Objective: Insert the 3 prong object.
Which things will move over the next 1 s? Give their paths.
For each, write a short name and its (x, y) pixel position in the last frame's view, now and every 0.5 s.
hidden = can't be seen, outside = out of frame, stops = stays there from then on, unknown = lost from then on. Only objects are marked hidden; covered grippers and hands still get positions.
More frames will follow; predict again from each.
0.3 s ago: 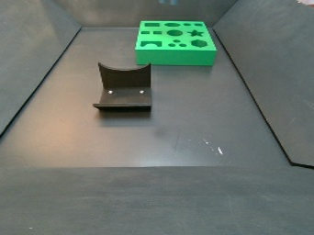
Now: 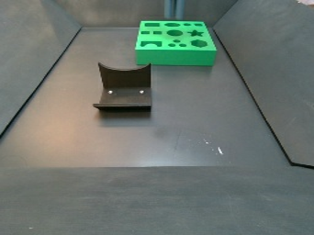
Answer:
blue three-prong peg: (174, 8) (183, 18) (182, 20)

